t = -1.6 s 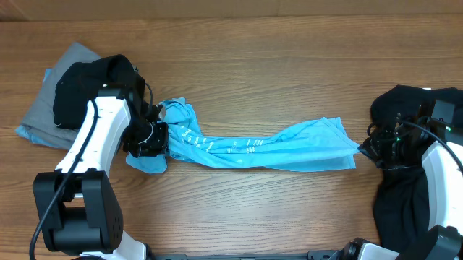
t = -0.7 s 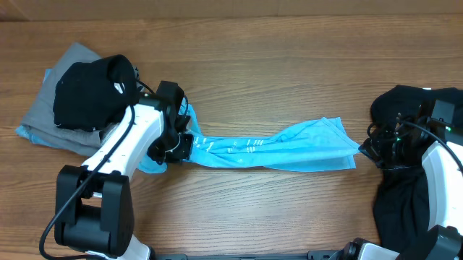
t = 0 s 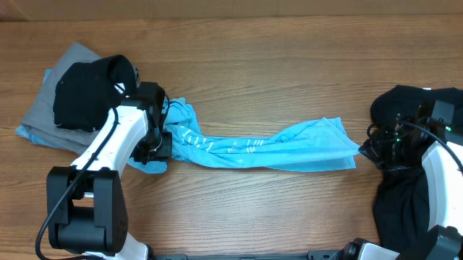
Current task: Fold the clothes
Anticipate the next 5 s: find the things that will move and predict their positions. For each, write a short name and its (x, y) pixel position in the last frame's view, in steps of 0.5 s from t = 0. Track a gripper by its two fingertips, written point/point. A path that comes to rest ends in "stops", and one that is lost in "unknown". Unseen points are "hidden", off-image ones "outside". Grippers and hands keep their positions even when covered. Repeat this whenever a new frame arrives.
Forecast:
light blue t-shirt: (247, 147) (245, 145) (242, 144) (240, 143) (233, 118) (238, 98) (247, 79) (255, 61) (254, 84) (250, 115) (250, 119)
robot's left gripper: (150, 161)/(162, 160) (154, 160)/(155, 160) (143, 138)/(143, 138) (133, 145)/(133, 145) (83, 79)/(84, 79) (35, 85)/(36, 85) outside (113, 20)/(113, 20) (164, 103)/(165, 103) (160, 176)/(168, 176) (158, 168)/(177, 168)
robot's right gripper: (360, 149)/(360, 150) (360, 149)/(360, 149) (360, 149)/(361, 149) (363, 144)/(363, 144) (433, 88)/(433, 88) outside outside (460, 35)/(460, 36) (380, 137)/(380, 137) (395, 157)/(402, 162) (346, 85)/(367, 95)

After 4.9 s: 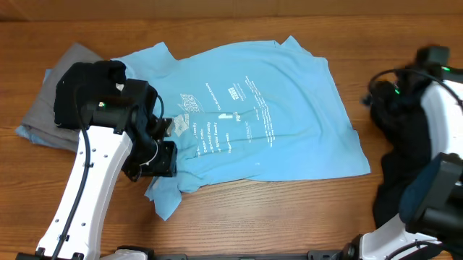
light blue t-shirt: (248, 119) (258, 121) (268, 122) (278, 123) stops
robot's left gripper: (158, 172)/(176, 172) (159, 167)/(177, 167) (160, 165)/(177, 164) (155, 147)/(178, 147) (173, 131)/(179, 130) (170, 114)/(170, 114) (133, 83)/(137, 82) (171, 118)/(175, 117) (157, 113)/(157, 113) (158, 93)/(159, 92) (187, 136)/(188, 136)
robot's right gripper: (356, 97)/(376, 109) (328, 102)/(346, 108) (361, 123)/(361, 123) (383, 119)/(390, 125) (379, 93)/(386, 101) (351, 93)/(360, 100) (319, 130)/(325, 133) (346, 139)/(346, 139) (355, 141)/(355, 141) (355, 142)/(356, 143) (344, 129)/(350, 133)

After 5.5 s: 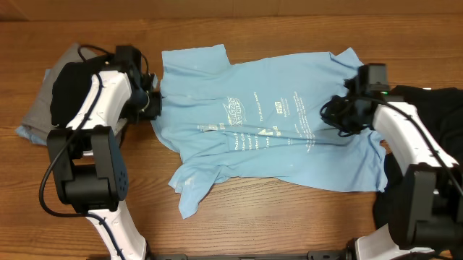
light blue t-shirt: (272, 123) (275, 124) (287, 125) (287, 125) (287, 125) (279, 123) (267, 120) (260, 120) (262, 121) stops
robot's left gripper: (151, 117)/(156, 117) (174, 136)/(179, 135) (185, 140)/(191, 139) (192, 144)/(199, 143) (195, 133)/(201, 133) (172, 119)/(172, 119) (154, 113)/(154, 113) (141, 102)/(142, 102) (137, 102)/(146, 101) (152, 135)/(164, 133) (172, 128)/(172, 128)
robot's right gripper: (321, 117)/(327, 120) (320, 117)/(324, 119) (347, 121)/(353, 126) (361, 97)/(370, 104) (360, 102)/(369, 108) (341, 112)/(349, 116) (310, 147)/(318, 150) (316, 177)/(316, 177) (353, 171)/(354, 171) (348, 153)/(350, 155) (343, 148)/(346, 151)

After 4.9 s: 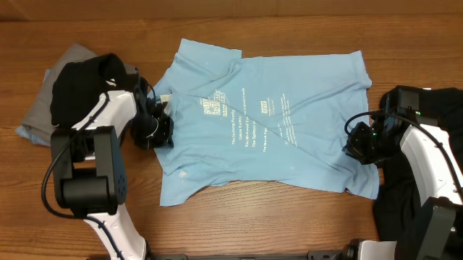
light blue t-shirt: (264, 121) (264, 121) (263, 121) (258, 123) (254, 125) (254, 128) (255, 129) (255, 129) (255, 130) (254, 135) (254, 135)
robot's left gripper: (172, 144)/(172, 144) (167, 87)/(168, 87) (175, 151)/(178, 150) (170, 166)/(170, 165) (131, 149)/(131, 149) (145, 141)/(149, 140) (178, 190)/(183, 190) (178, 191)/(192, 193) (182, 191)/(182, 191) (197, 202)/(205, 202) (177, 187)/(178, 187)
robot's right gripper: (343, 150)/(346, 152) (343, 148)/(346, 150) (342, 149)/(347, 153) (344, 150)/(348, 153) (332, 166)/(338, 170) (346, 181)/(347, 183) (348, 179)/(352, 184) (350, 171)/(354, 176) stops

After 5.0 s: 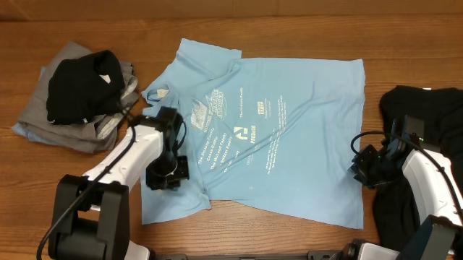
light blue t-shirt: (254, 135) (250, 135) (245, 136) (245, 136) (251, 138) (256, 140) (243, 148) (239, 150) (239, 150) (240, 149) (242, 147)
robot's left gripper: (176, 189)/(176, 189) (143, 200)/(143, 200) (118, 183)/(118, 182) (161, 151)/(163, 150) (156, 143)/(163, 142) (160, 155)/(160, 155) (128, 198)/(128, 198) (151, 101)/(153, 101) (169, 103)/(170, 103) (168, 84)/(168, 84) (159, 75)/(164, 74)
robot's right gripper: (349, 170)/(355, 176) (348, 154)/(353, 160) (356, 114)/(359, 116) (353, 115)/(354, 115) (380, 130)/(380, 131) (375, 99)/(378, 102) (373, 100)/(377, 105) (347, 91)/(349, 93) (344, 107)/(344, 107) (343, 113)/(343, 113) (371, 111)/(375, 114)

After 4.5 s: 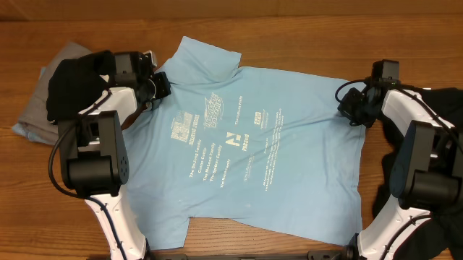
light blue t-shirt: (240, 149) (242, 147) (244, 145) (246, 143) (246, 143) (245, 140) (240, 139) stops
robot's left gripper: (168, 84)/(168, 84) (159, 75)/(164, 74) (190, 73)/(190, 73) (176, 80)/(204, 83) (191, 63)/(191, 63) (169, 62)/(169, 62) (154, 37)/(156, 37) (125, 35)/(145, 32) (73, 85)/(104, 74) (84, 147)/(116, 134) (123, 197)/(143, 182)
robot's right gripper: (343, 113)/(343, 113) (371, 111)/(375, 114) (335, 102)/(335, 102) (317, 82)/(318, 83) (337, 76)/(340, 78) (341, 93)/(344, 95) (355, 138)/(356, 139) (376, 136)/(376, 136) (392, 96)/(404, 107) (379, 131)/(390, 143) (351, 162)/(361, 175)

